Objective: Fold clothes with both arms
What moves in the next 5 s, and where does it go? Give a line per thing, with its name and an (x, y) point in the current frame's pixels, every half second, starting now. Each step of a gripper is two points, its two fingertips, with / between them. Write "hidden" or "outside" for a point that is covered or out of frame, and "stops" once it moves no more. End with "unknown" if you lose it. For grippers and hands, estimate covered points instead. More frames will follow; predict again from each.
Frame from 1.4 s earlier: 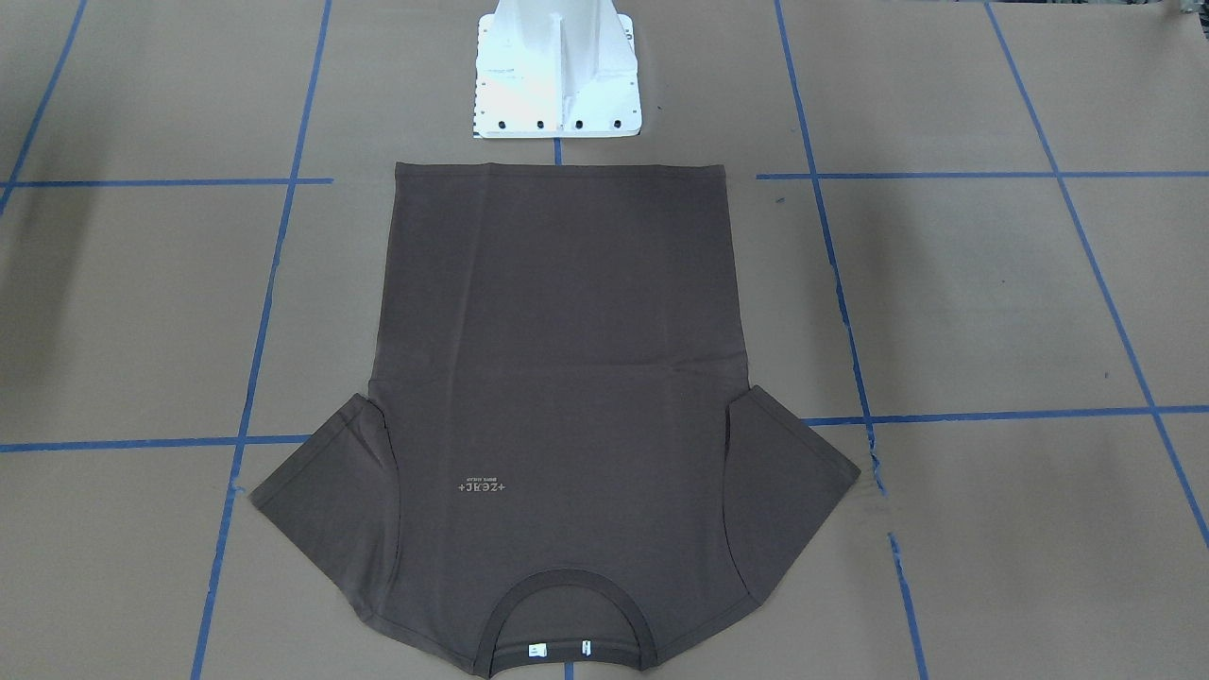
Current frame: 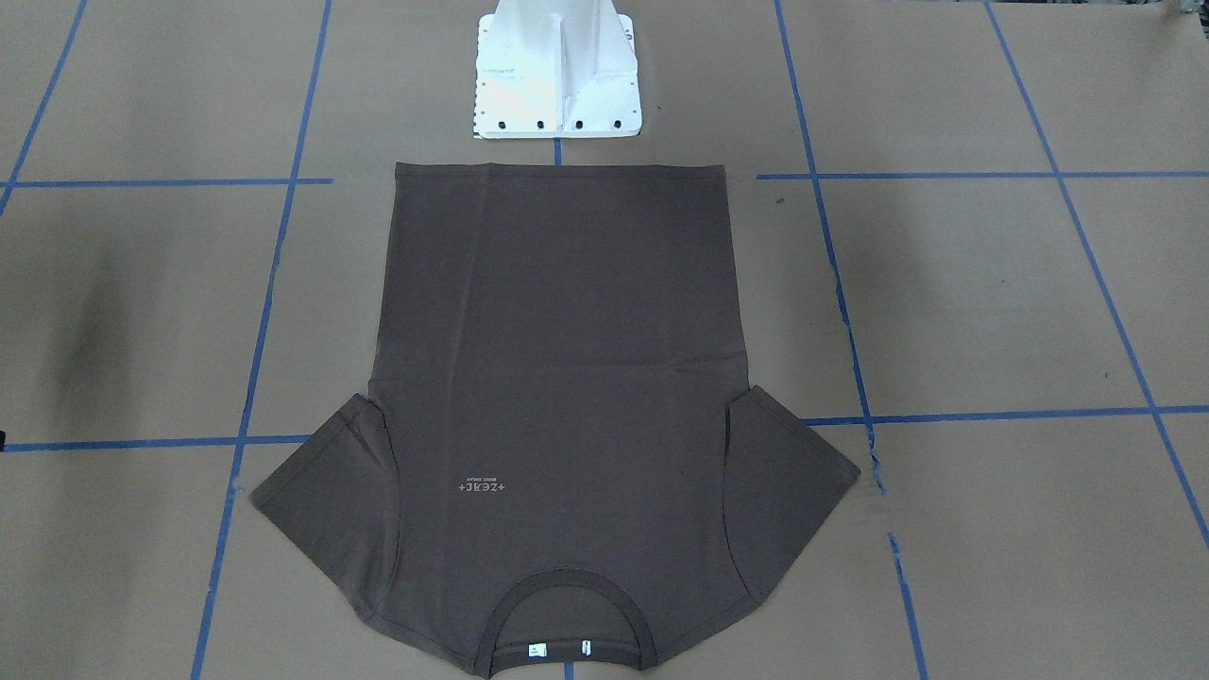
robot's left gripper: outside outside outside outside outside outside outside outside outside outside (1044, 459)/(965, 450)
robot's right gripper: (5, 445)/outside (197, 501)/(114, 515) (293, 506)/(219, 513) (300, 500)/(234, 505) (292, 501)/(242, 504) (273, 505)/(271, 505) (313, 512)/(312, 512) (426, 489)/(425, 489) (479, 476)/(477, 476) (499, 466)/(451, 475) (432, 425)/(355, 429)

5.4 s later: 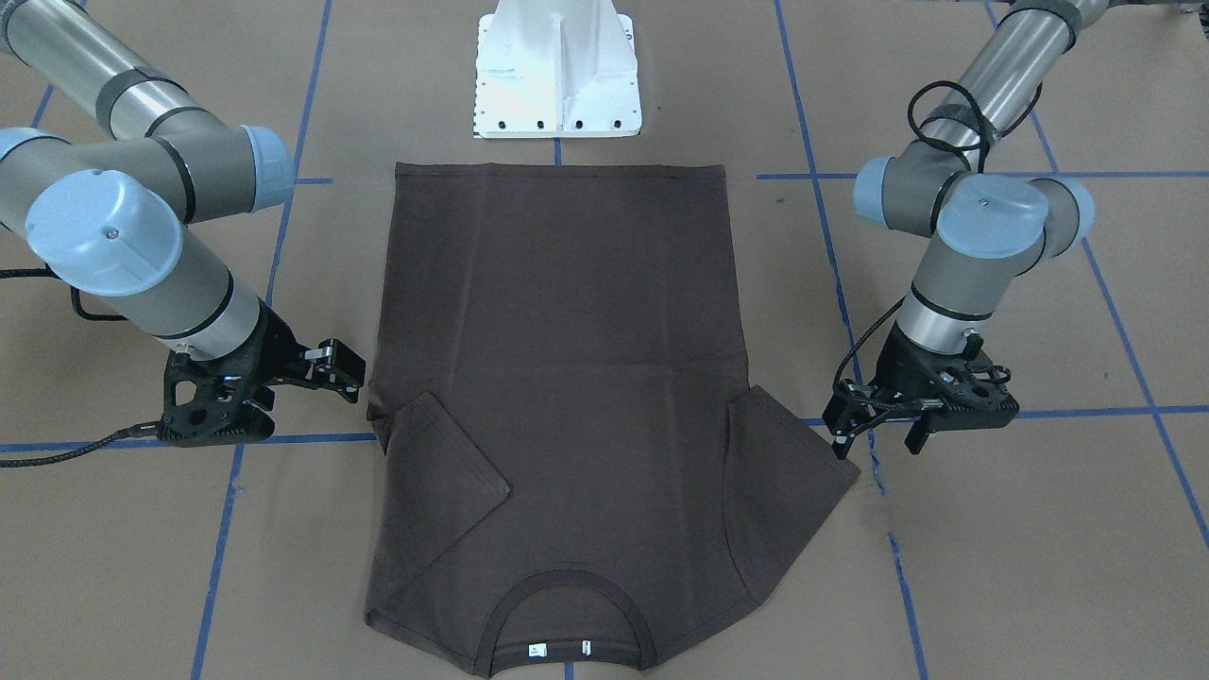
robot's left gripper: (907, 458)/(838, 461) (891, 477)/(825, 482) (871, 472)/(808, 475) (865, 472)/(809, 475) (858, 477)/(815, 480) (831, 481)/(817, 481) (786, 487)/(784, 488) (689, 490)/(687, 490) (638, 479)/(635, 479) (649, 464)/(602, 468) (709, 387)/(639, 382)
robot's right gripper: (353, 396)/(276, 403) (354, 392)/(277, 400) (353, 394)/(276, 401) (352, 394)/(276, 401) (352, 395)/(275, 402) (351, 396)/(275, 403) (350, 396)/(274, 403) (348, 395)/(273, 402) (347, 395)/(272, 401) (354, 391)/(279, 397) (398, 309)/(329, 312)

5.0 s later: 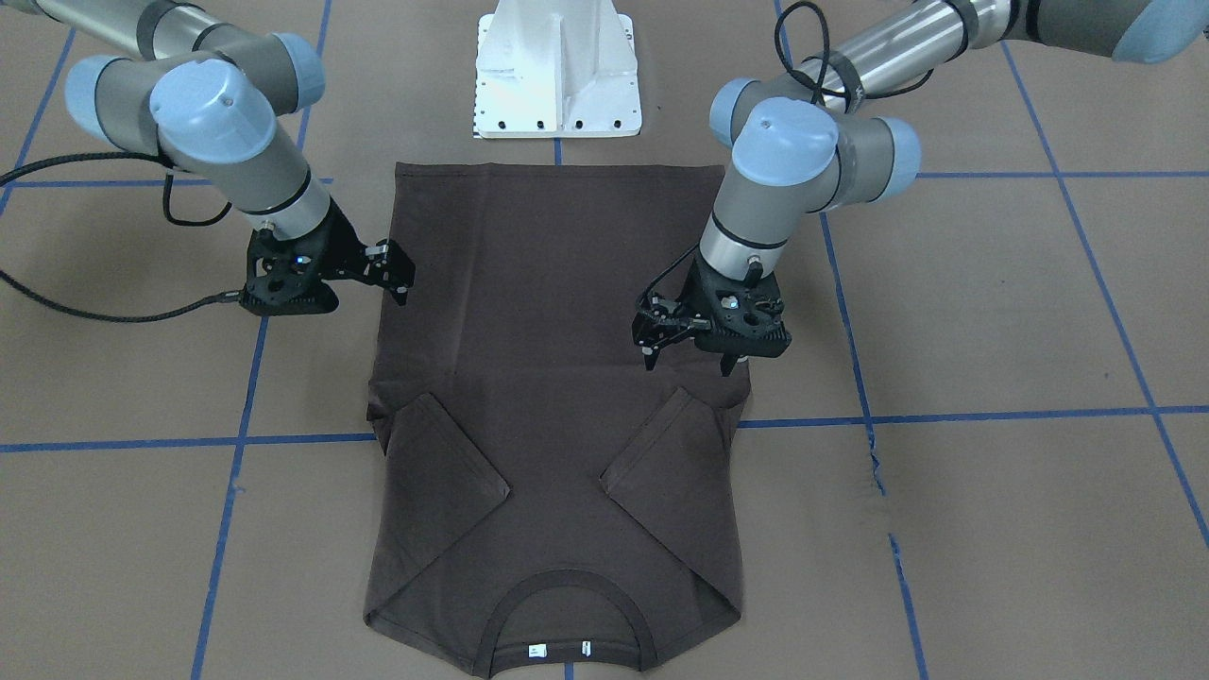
robot's left gripper: (712, 383)/(642, 377) (758, 328)/(688, 316) (768, 325)/(698, 314) (769, 325)/(700, 314) (771, 325)/(702, 315) (771, 325)/(702, 315) (772, 326)/(703, 316) (779, 300)/(713, 297) (763, 226)/(706, 232) (741, 196)/(691, 207) (736, 184)/(689, 196)
robot's right gripper: (400, 303)/(332, 306) (443, 197)/(385, 194) (433, 171)/(378, 169) (435, 170)/(381, 167) (434, 172)/(381, 169) (419, 179)/(391, 177) (407, 179)/(403, 178) stops

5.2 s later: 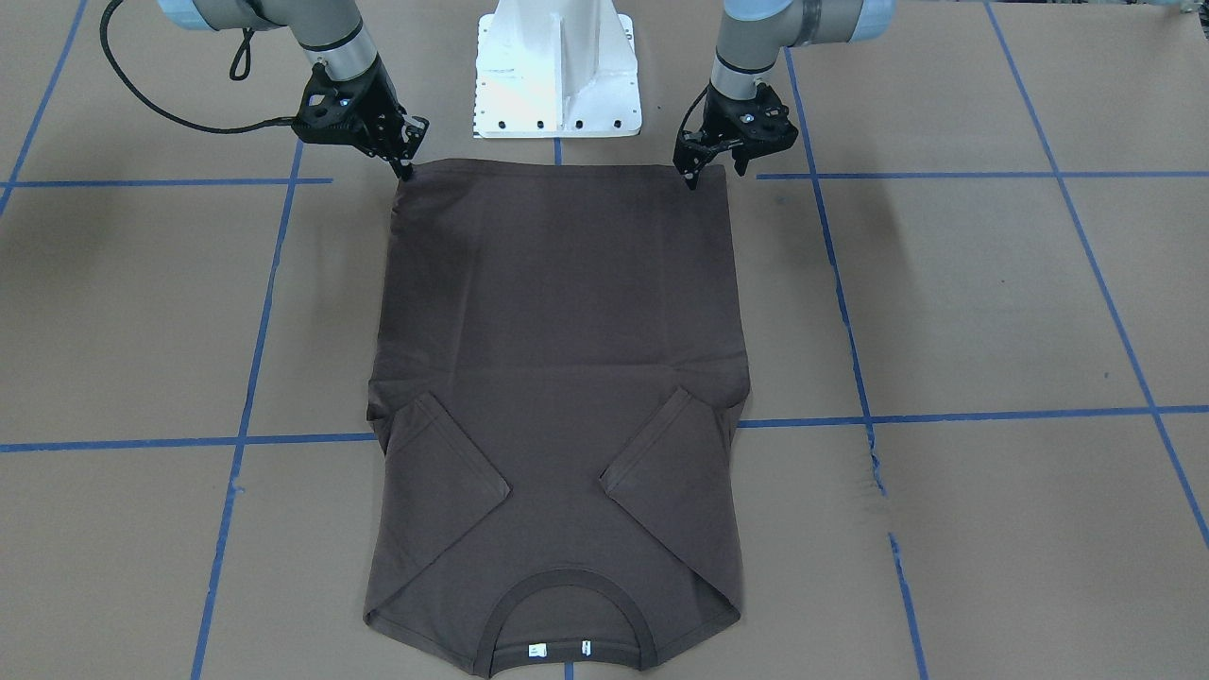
dark brown T-shirt: (557, 410) (558, 408) (559, 407) (561, 401) (565, 392) (559, 355) (544, 295) (544, 314) (546, 346) (549, 372) (552, 386)
robot's left gripper: (735, 181)/(689, 194) (734, 178)/(694, 190) (729, 175)/(695, 185) (713, 176)/(703, 179) (708, 158)/(706, 159) (695, 130)/(693, 130) (670, 66)/(668, 66) (672, 58)/(670, 58) (693, 147)/(691, 147) (723, 272)/(721, 272) (749, 381)/(747, 381)
robot's right gripper: (407, 178)/(405, 178) (404, 180)/(402, 180) (402, 181)/(401, 181) (400, 182)/(399, 182) (398, 180)/(397, 180) (390, 152)/(389, 152) (363, 64)/(361, 64) (363, 73)/(361, 73) (354, 190)/(352, 190) (353, 291)/(351, 292) (358, 377)/(356, 377)

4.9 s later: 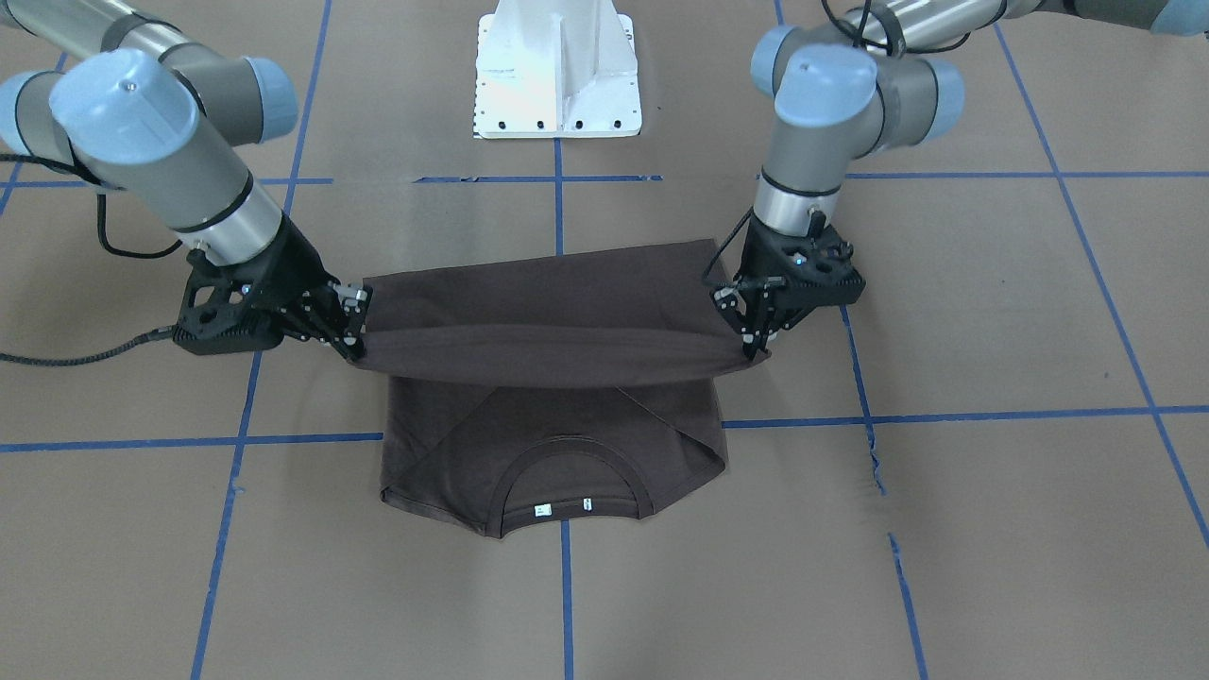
dark brown T-shirt: (552, 385) (554, 389) (556, 392) (557, 395) (557, 395) (557, 395) (552, 389) (514, 349) (477, 309) (457, 284) (447, 267)
robot's left gripper: (749, 360)/(747, 361) (763, 420)/(761, 421) (750, 430)/(748, 430) (754, 435)/(734, 437) (776, 427)/(706, 434) (763, 426)/(692, 431) (755, 426)/(684, 431) (754, 426)/(682, 430) (750, 425)/(678, 430) (735, 412)/(663, 415) (675, 300)/(612, 306)
robot's right gripper: (357, 354)/(355, 355) (360, 444)/(358, 444) (374, 477)/(373, 477) (391, 472)/(362, 471) (394, 391)/(330, 392) (403, 328)/(344, 326) (401, 314)/(359, 314) (383, 306)/(382, 306) (356, 215)/(356, 215) (343, 91)/(341, 91) (398, 101)/(357, 108)

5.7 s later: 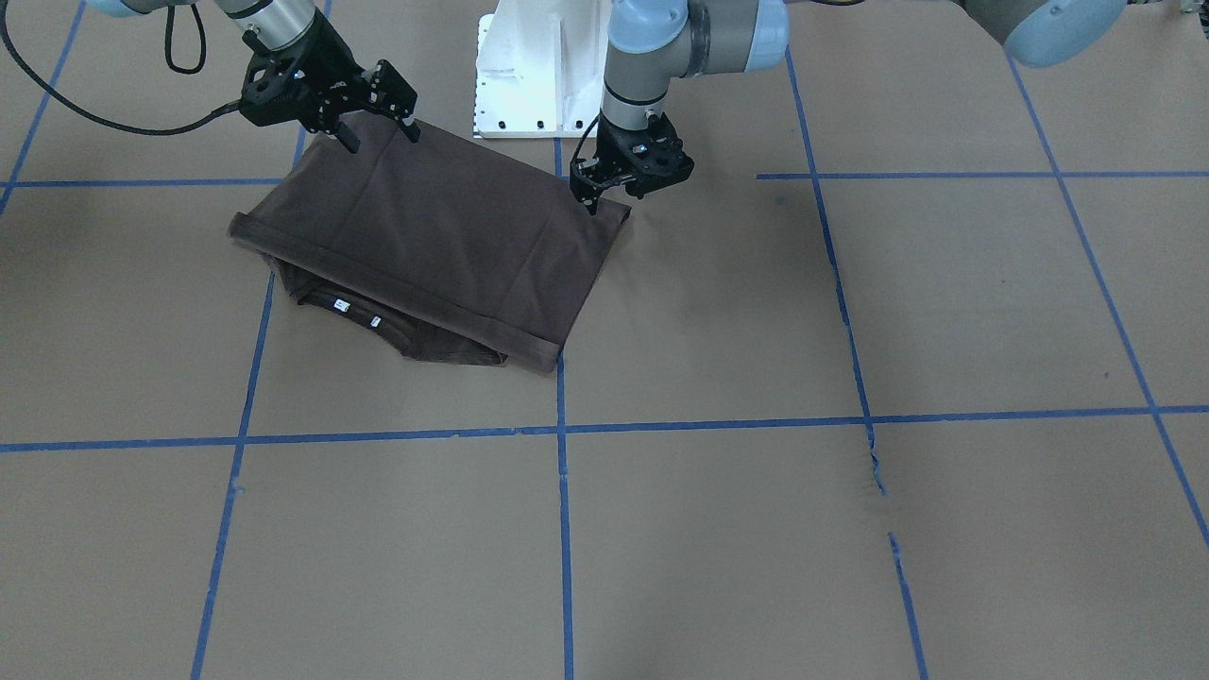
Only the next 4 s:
dark brown T-shirt: (433, 242) (452, 252) (471, 262) (491, 279) (520, 323) (548, 367) (565, 393) stops
robot's left gripper: (633, 204)/(590, 218) (621, 217)/(593, 226) (612, 233)/(612, 233) (675, 332)/(674, 332) (694, 481)/(693, 481) (687, 537)/(666, 541) (718, 529)/(649, 536) (747, 454)/(674, 461) (757, 405)/(684, 409)
robot's right gripper: (416, 141)/(360, 151) (422, 143)/(366, 154) (421, 144)/(365, 155) (419, 147)/(363, 158) (422, 160)/(366, 169) (437, 172)/(381, 181) (437, 197)/(380, 202) (479, 234)/(416, 235) (493, 240)/(432, 245)

